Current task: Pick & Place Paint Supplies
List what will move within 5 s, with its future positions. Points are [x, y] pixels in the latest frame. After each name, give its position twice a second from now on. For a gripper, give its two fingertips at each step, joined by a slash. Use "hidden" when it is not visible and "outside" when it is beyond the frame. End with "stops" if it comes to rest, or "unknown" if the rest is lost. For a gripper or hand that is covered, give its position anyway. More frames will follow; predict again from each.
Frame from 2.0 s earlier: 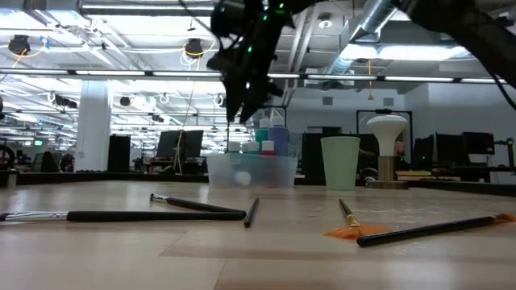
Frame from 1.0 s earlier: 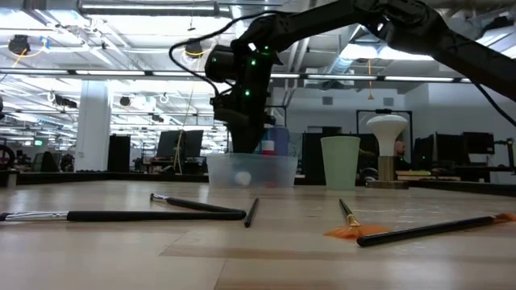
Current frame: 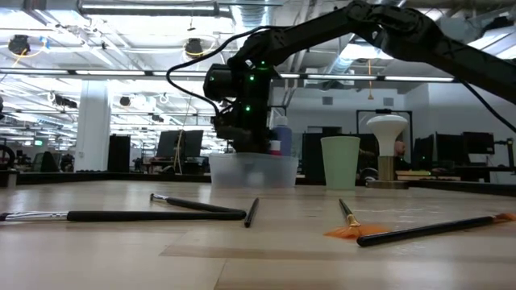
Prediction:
robot's right gripper: [243, 175]/[248, 174] [245, 169]/[245, 169] [245, 172]/[251, 170] [249, 179]/[255, 177] [254, 174]/[254, 174] [254, 164]/[257, 163] [248, 163]/[252, 161] [252, 178]/[253, 174] [250, 174]/[250, 174] [247, 160]/[248, 160] [239, 122]/[236, 120]

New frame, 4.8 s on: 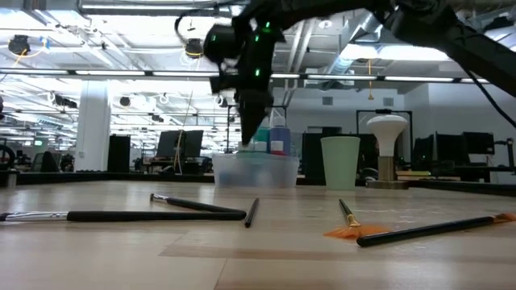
robot's right gripper: [244, 141]/[243, 139] [234, 142]/[230, 139] [241, 143]/[237, 139] [241, 146]/[236, 141] [238, 146]/[232, 141] [244, 168]/[237, 162] [249, 169]/[242, 164] [250, 171]/[246, 166] [246, 181]/[244, 177] [241, 184]/[240, 183] [235, 167]/[235, 167]

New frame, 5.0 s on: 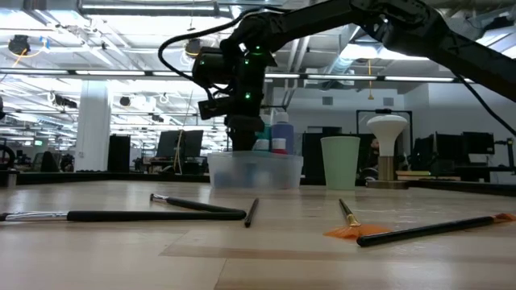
small blue paint bottle: [244, 179] [244, 179] [244, 179] [244, 179] [244, 179] [246, 179] [247, 179] [253, 179] stops
robot's right gripper: [235, 167]/[235, 167] [244, 152]/[244, 152] [247, 145]/[246, 144] [259, 164]/[257, 162] [254, 170]/[249, 167] [252, 181]/[247, 177] [241, 186]/[238, 183] [242, 184]/[242, 184] [246, 177]/[246, 177] [247, 152]/[247, 152] [253, 132]/[245, 130]

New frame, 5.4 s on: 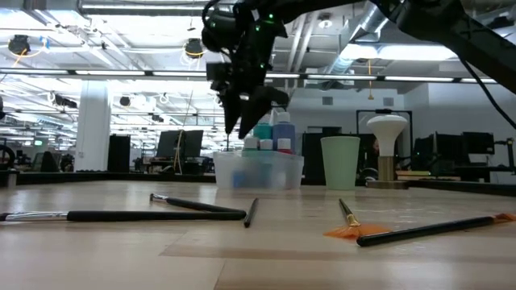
small blue paint bottle: [256, 179] [257, 179] [257, 179] [251, 140] [241, 75] [231, 10] hidden hidden hidden hidden hidden
robot's right gripper: [239, 137]/[228, 132] [257, 170]/[244, 165] [260, 186]/[252, 183] [248, 175]/[243, 173] [236, 132]/[232, 130] outside outside outside outside outside outside

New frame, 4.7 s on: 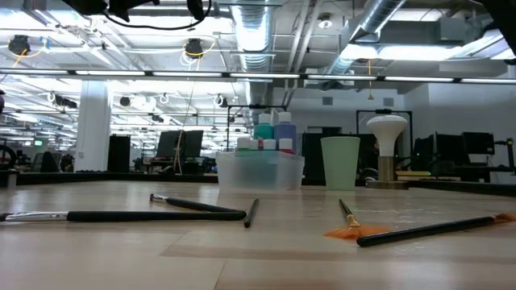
small blue paint bottle: hidden hidden hidden hidden hidden hidden hidden hidden hidden [260, 41] [249, 64]
robot's left gripper: outside outside outside outside outside outside outside outside outside [208, 4]/outside [215, 45]/[213, 26]
robot's right gripper: outside outside outside outside outside outside outside outside outside [249, 17]/[247, 23] [237, 70]/[236, 75]

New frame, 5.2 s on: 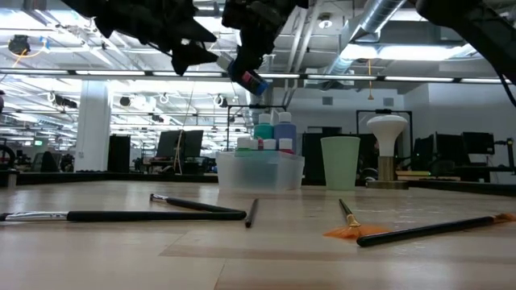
small blue paint bottle: [244, 76] [239, 77] [237, 77] [234, 74] [234, 73] [234, 74] [226, 99] [225, 121] [233, 123] [233, 132] [233, 135]
robot's left gripper: [218, 59]/[215, 41] [219, 66]/[218, 52] [222, 73]/[220, 58] [222, 69]/[220, 55] [222, 67]/[221, 57] [221, 68]/[221, 62] [212, 88]/[213, 83] [219, 105]/[220, 101] [229, 113]/[231, 110] [228, 117]/[230, 114] [228, 130]/[230, 128]
robot's right gripper: [233, 72]/[232, 77] [229, 73]/[228, 78] [226, 72]/[225, 76] [224, 70]/[223, 74] [222, 69]/[221, 73] [225, 60]/[224, 69] [277, 11]/[277, 21] outside outside outside outside

